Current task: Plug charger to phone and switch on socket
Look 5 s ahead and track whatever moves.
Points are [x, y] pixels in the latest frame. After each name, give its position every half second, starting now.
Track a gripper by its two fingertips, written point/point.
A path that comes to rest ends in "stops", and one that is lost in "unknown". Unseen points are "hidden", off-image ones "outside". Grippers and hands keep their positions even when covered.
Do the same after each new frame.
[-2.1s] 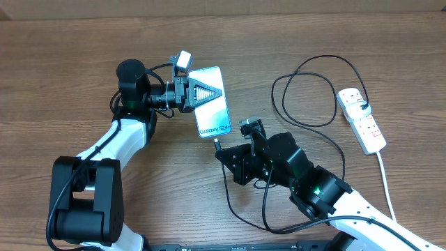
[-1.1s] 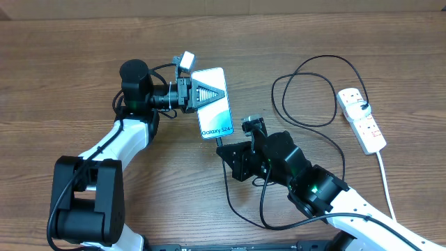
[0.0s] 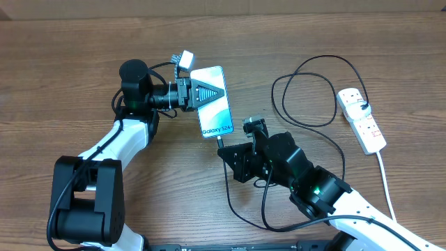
robot's right gripper: [221, 151]/[221, 151] [222, 150]/[222, 150] [222, 150]/[222, 150] [222, 150]/[222, 150] [222, 149]/[222, 149] [221, 147]/[221, 147] [220, 148]/[224, 146] [216, 160]/[236, 153] [222, 154]/[236, 149] [227, 147]/[232, 145] [224, 144]/[224, 144]

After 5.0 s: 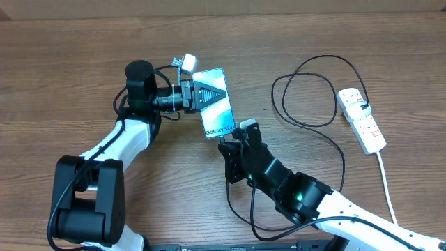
Galaxy smartphone with blue screen: [214, 103] [216, 102] [223, 102] [224, 123] [215, 135] [211, 144] [212, 145] [211, 147] [210, 146] stops
black charger cable plug: [222, 139] [222, 139] [220, 140] [223, 159] [210, 168] [208, 176] stops
robot's left gripper: [225, 95]/[225, 95] [227, 93]/[227, 93] [237, 98]/[237, 98] [234, 121]/[234, 120] [224, 130]/[224, 130] [220, 141]/[221, 141] [219, 145]/[224, 142] [216, 146]/[221, 143] [209, 146]/[215, 142] [204, 146]/[212, 142] [203, 145]/[214, 140]
robot's right gripper: [224, 144]/[224, 144] [223, 141]/[223, 141] [221, 144]/[222, 144] [238, 152]/[268, 143] [274, 135]/[308, 144] [283, 135]/[315, 148] stops

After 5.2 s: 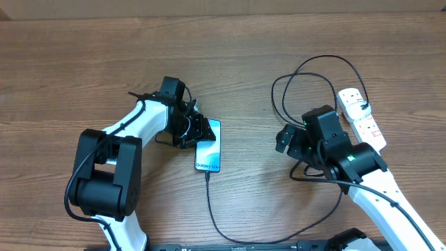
robot's left gripper: [201, 144]/[214, 139] [197, 143]/[210, 138] [157, 131]/[186, 126] [94, 160]/[140, 145] [78, 205]/[126, 190] [65, 212]/[113, 194] [50, 245]/[96, 223] outside/[92, 232] stops
robot's right gripper: [281, 137]/[313, 150] [282, 137]/[314, 150] [312, 146]/[312, 146] [374, 135]/[374, 135] [377, 110]/[377, 110] [378, 118]/[378, 118] [374, 116]/[374, 116] [373, 116]/[373, 116] [370, 118]/[370, 118] [370, 117]/[370, 117] [385, 119]/[385, 119]

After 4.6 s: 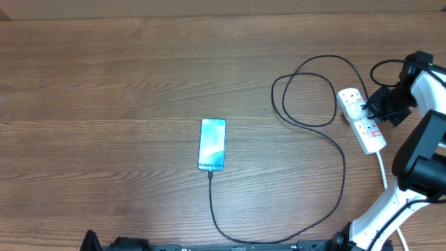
robot's left gripper: outside/[92, 232] outside/[92, 232] outside/[92, 235] outside [35, 242]/[72, 216] [92, 149]/[129, 141] [107, 152]/[141, 145] stops
robot's right gripper: [370, 118]/[370, 118] [402, 104]/[402, 104] [445, 69]/[445, 69] outside outside outside outside outside outside outside outside

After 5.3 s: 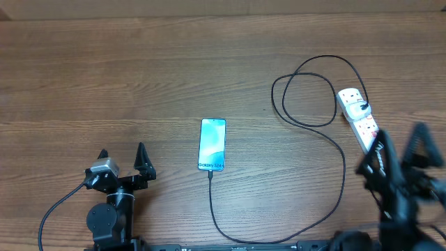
robot's left gripper: [107, 152]/[141, 145] [107, 152]/[141, 145] [107, 152]/[141, 145] [107, 152]/[141, 145] [107, 152]/[141, 145] [107, 152]/[141, 145] [110, 151]/[145, 145] [125, 146]/[162, 149] stops
robot's right gripper: [380, 126]/[413, 122] [347, 125]/[368, 135] [334, 137]/[355, 152] [333, 137]/[357, 150] [331, 138]/[365, 141] stops

